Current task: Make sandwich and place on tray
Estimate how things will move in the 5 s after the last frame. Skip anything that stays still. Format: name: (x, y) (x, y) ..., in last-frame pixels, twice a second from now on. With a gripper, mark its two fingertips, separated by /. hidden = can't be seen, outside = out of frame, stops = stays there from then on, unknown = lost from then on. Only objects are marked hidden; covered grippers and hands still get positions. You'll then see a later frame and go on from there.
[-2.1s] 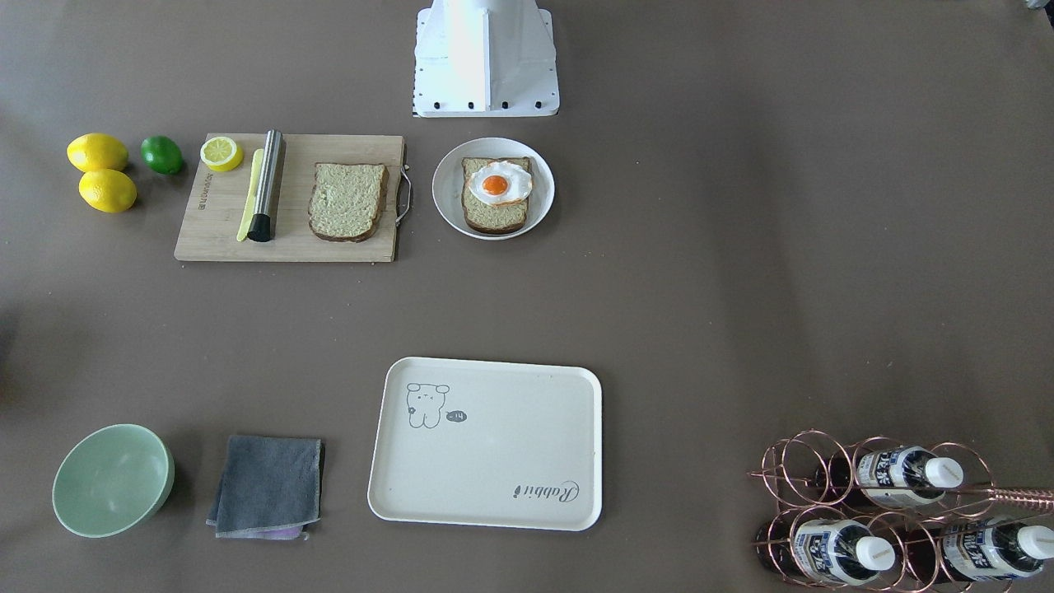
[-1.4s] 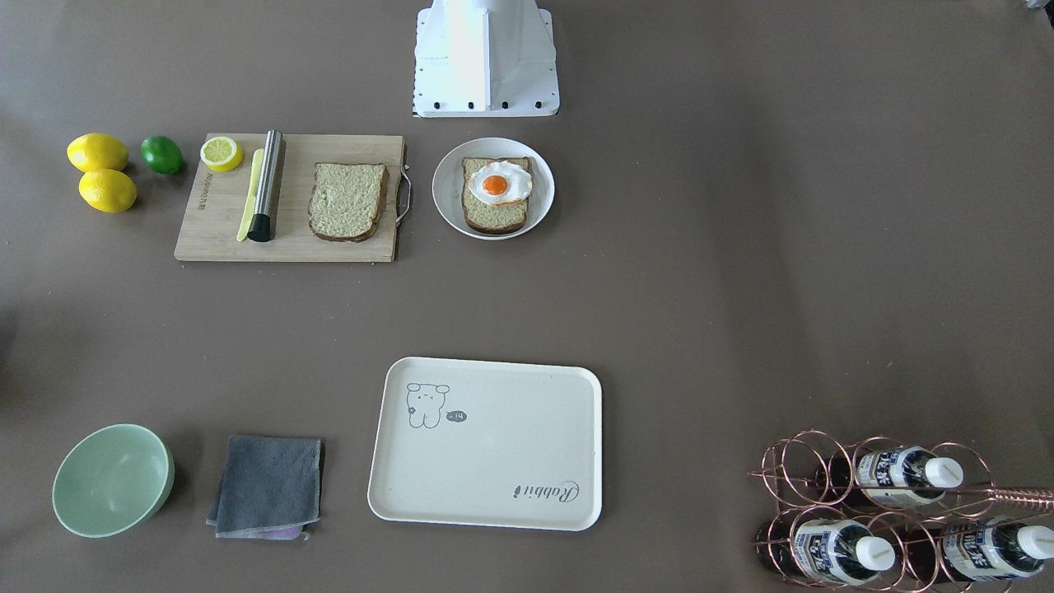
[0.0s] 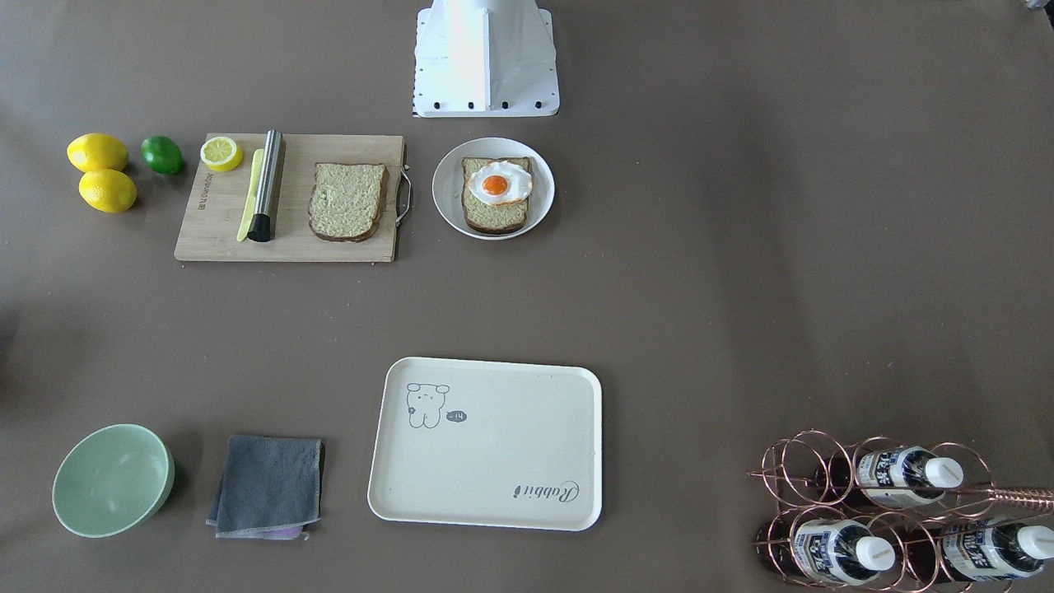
robot's left gripper: outside outside outside outside outside outside (1038, 270)/(968, 246) (856, 263)/(793, 248) (690, 231)/(633, 216) (632, 217)/(577, 200) (623, 217)/(568, 199)
robot's right gripper: outside outside outside outside outside outside outside (19, 232)/outside (163, 184)/(104, 193) (276, 172)/(225, 177) (324, 161)/(280, 165)

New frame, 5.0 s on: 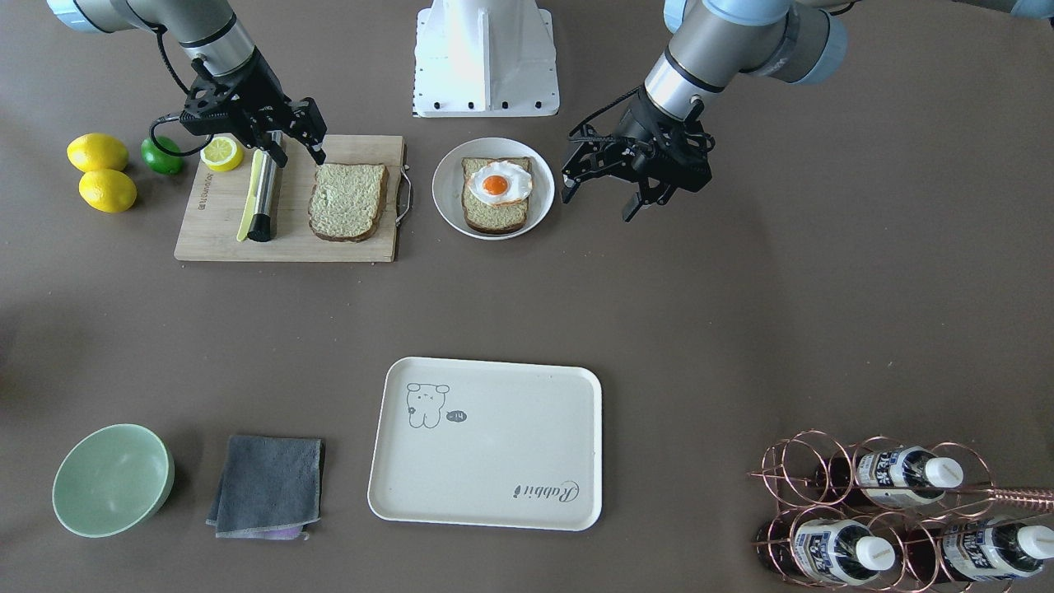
plain bread slice: (348, 201) (348, 201) (348, 201) (348, 201) (348, 201) (372, 197) (428, 188) (483, 180) (502, 181) stops
robot's right gripper: (325, 161)/(282, 165) (331, 170)/(303, 174) (332, 177)/(307, 181) (334, 177)/(315, 180) (325, 178)/(322, 179) (335, 164)/(332, 165) (388, 150)/(386, 151) (456, 148)/(454, 149) (479, 150)/(477, 151) (478, 149)/(476, 150) (480, 152)/(458, 161)

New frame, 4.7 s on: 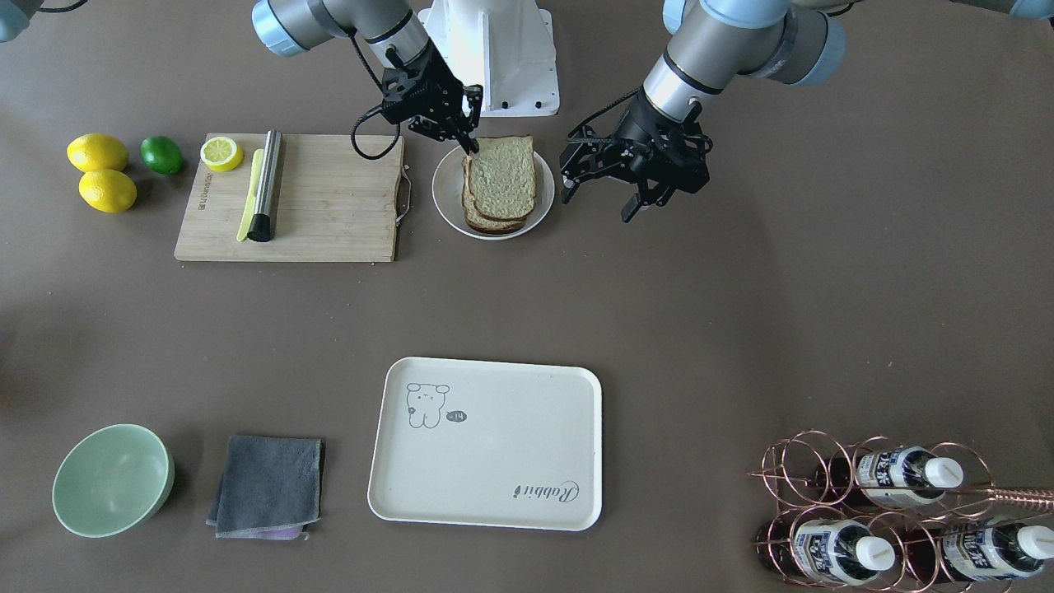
plain bread slice: (502, 180) (502, 181) (502, 181) (502, 181) (502, 181) (502, 181) (502, 181) (502, 181) (499, 180) (494, 179) (496, 217)
white round plate: (492, 188) (492, 188) (492, 188) (492, 188) (492, 188) (492, 188) (492, 188) (492, 188) (490, 186) (486, 184) (488, 221)
egg-topped bread slice: (496, 194) (496, 194) (496, 194) (496, 194) (496, 194) (496, 194) (496, 194) (496, 194) (492, 193) (488, 190) (489, 228)
robot's left gripper: (623, 217)/(567, 200) (622, 217)/(567, 199) (623, 216)/(568, 199) (612, 209)/(559, 194) (597, 204)/(547, 191) (597, 208)/(554, 195) (566, 192)/(552, 187) (560, 185)/(546, 180) (555, 186)/(543, 182) (545, 186)/(543, 186) (551, 201)/(549, 200)
robot's right gripper: (477, 151)/(475, 152) (470, 161)/(432, 175) (371, 235)/(314, 242) (119, 310)/(41, 318) outside outside outside outside outside outside outside

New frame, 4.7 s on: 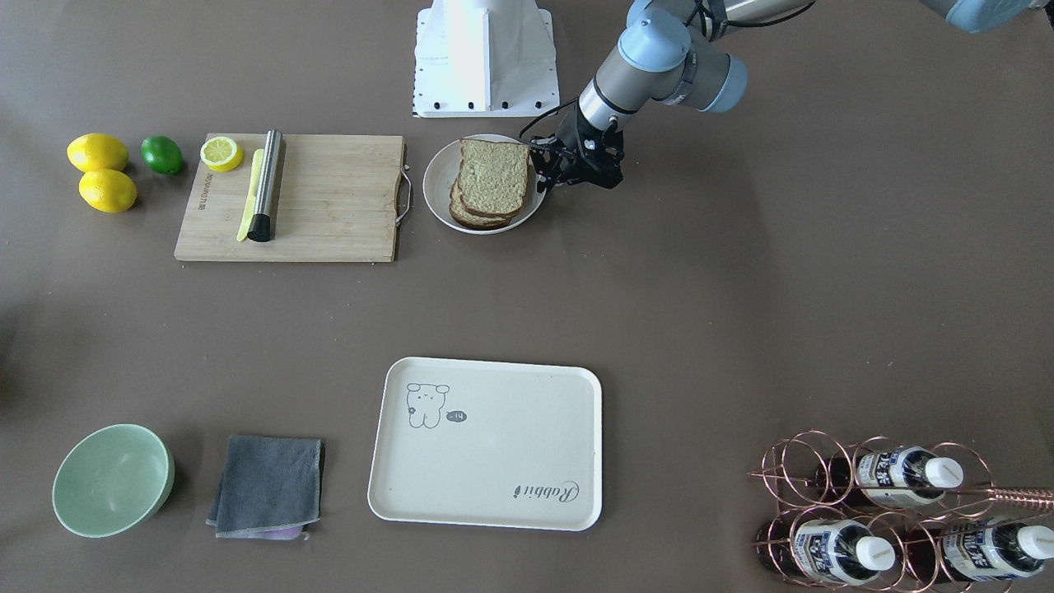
plain bread slice: (492, 178) (498, 245) (504, 312) (506, 368) (497, 398) (487, 427) stops
white round plate: (484, 183) (491, 248) (497, 314) (500, 370) (489, 397) (479, 424) stops
egg-topped bread slice: (486, 189) (492, 256) (498, 322) (500, 378) (491, 405) (482, 432) stops
robot's left gripper: (543, 189)/(542, 189) (562, 215)/(560, 215) (567, 289)/(565, 288) (578, 385)/(576, 385) (565, 427)/(563, 426) (562, 427)/(532, 420) (607, 405)/(544, 389) (731, 327)/(669, 306) (952, 291)/(887, 265) outside outside

